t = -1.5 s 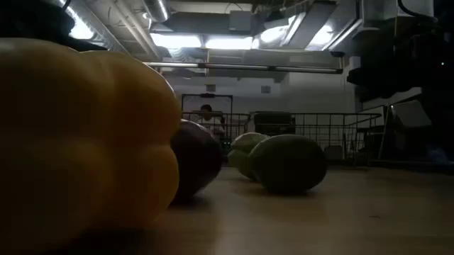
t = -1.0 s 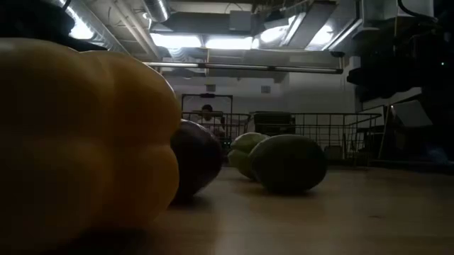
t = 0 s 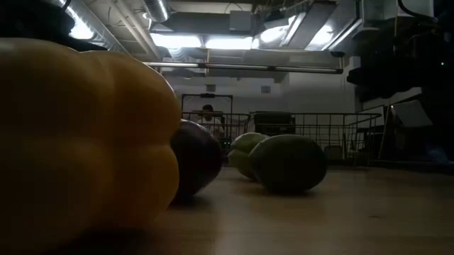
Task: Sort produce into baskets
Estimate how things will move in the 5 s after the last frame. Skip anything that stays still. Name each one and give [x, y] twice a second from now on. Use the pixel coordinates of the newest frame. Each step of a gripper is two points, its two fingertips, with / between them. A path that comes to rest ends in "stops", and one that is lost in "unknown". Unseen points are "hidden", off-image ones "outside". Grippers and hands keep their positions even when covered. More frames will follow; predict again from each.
right gripper: [349, 72]/[347, 79] [348, 71]/[351, 84] [347, 69]/[355, 90] [352, 39]/[351, 60] [339, 17]/[333, 40] [310, 27]/[309, 54] [280, 57]/[287, 84] [267, 103]/[280, 118] [260, 129]/[276, 135] [260, 130]/[276, 136] [263, 132]/[281, 138]

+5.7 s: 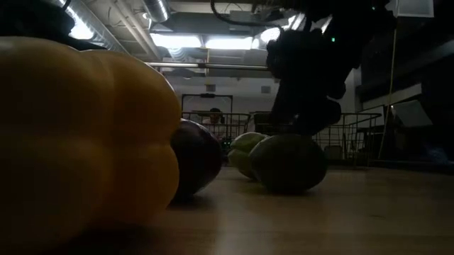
light green chayote: [255, 157] [255, 157] [254, 156] [254, 155] [259, 135] [275, 96] [288, 82] [293, 92] [294, 97] [295, 101] hidden
left gripper: [108, 49]/[96, 62] [108, 49]/[96, 62] [108, 49]/[96, 62] [108, 49]/[96, 62] [108, 49]/[96, 62] [108, 49]/[96, 62] [108, 49]/[96, 62] [108, 49]/[96, 62] [108, 49]/[96, 62] [111, 47]/[100, 60] [120, 45]/[112, 54]
right gripper: [268, 135]/[287, 142] [267, 151]/[291, 156] [267, 156]/[287, 158] [268, 161]/[284, 161] [267, 143]/[282, 141] [272, 102]/[288, 101] [285, 89]/[300, 88] [289, 101]/[306, 98] [290, 104]/[307, 101] stops

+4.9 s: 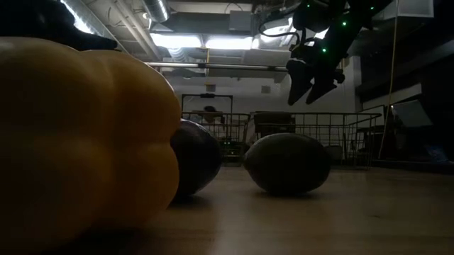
left gripper: [117, 44]/[108, 57] [133, 47]/[128, 44] [131, 62]/[117, 65] [144, 87]/[119, 91] [147, 120]/[114, 122] [144, 140]/[107, 142] [141, 155]/[103, 156] [139, 170]/[103, 171] [131, 175]/[111, 175] [144, 129]/[130, 132] [208, 62]/[202, 74]
right gripper: [289, 105]/[306, 103] [289, 105]/[306, 103] [293, 88]/[309, 89] [301, 74]/[316, 77] [301, 64]/[313, 69] [301, 59]/[311, 66] [301, 58]/[311, 66] [301, 58]/[311, 66] [302, 59]/[312, 66] [305, 61]/[313, 67] [302, 58]/[310, 64]

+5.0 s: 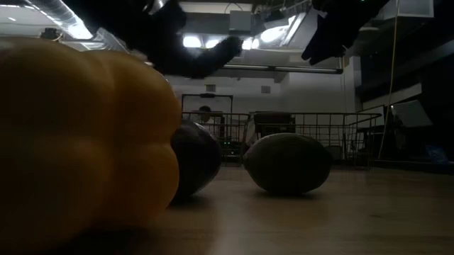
dark cucumber: [213, 59] [251, 61] [274, 82] hidden hidden hidden hidden hidden hidden hidden hidden
left gripper: [206, 62]/[199, 74] [247, 62]/[243, 76] [273, 77]/[269, 97] [280, 74]/[279, 101] [280, 64]/[285, 99] [246, 38]/[251, 74] [180, 34]/[183, 63] [133, 61]/[128, 82] [112, 105]/[91, 115] [84, 149]/[52, 153] [73, 169]/[36, 170]
right gripper: [302, 59]/[311, 64] [296, 53]/[305, 58] [296, 52]/[304, 58] [296, 52]/[304, 58] [296, 52]/[304, 58] [296, 52]/[304, 58] [296, 51]/[303, 58] [297, 47]/[301, 58] [299, 42]/[299, 57] stops

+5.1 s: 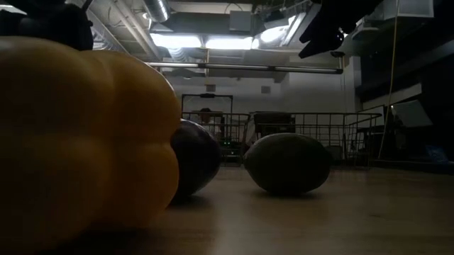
light brown potato: hidden hidden hidden hidden hidden [160, 65] [202, 58] [259, 64] [279, 82] hidden hidden
left gripper: [71, 174]/[32, 174] [68, 175]/[34, 175] [64, 177]/[35, 177] [66, 167]/[37, 168] [80, 138]/[55, 143] [130, 82]/[116, 95] [196, 51]/[199, 70] [255, 54]/[266, 75] [283, 67]/[286, 94] [288, 65]/[290, 100] [280, 52]/[284, 95]

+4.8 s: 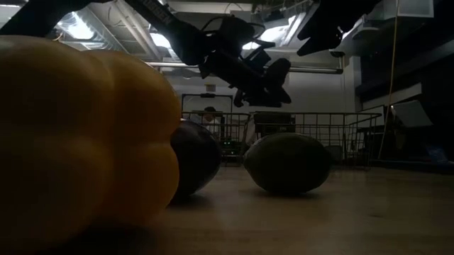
left gripper: [288, 61]/[291, 101] [267, 39]/[274, 85] [204, 32]/[208, 76] [154, 26]/[155, 64] [104, 21]/[103, 52] [66, 24]/[62, 50] [46, 41]/[39, 63] [25, 57]/[15, 75] [55, 55]/[39, 72] [77, 51]/[62, 68] [94, 47]/[81, 64]
right gripper: [297, 38]/[297, 55] [297, 38]/[297, 55] [297, 38]/[297, 55] [290, 49]/[288, 67] [282, 60]/[279, 79] [277, 67]/[274, 86] stops

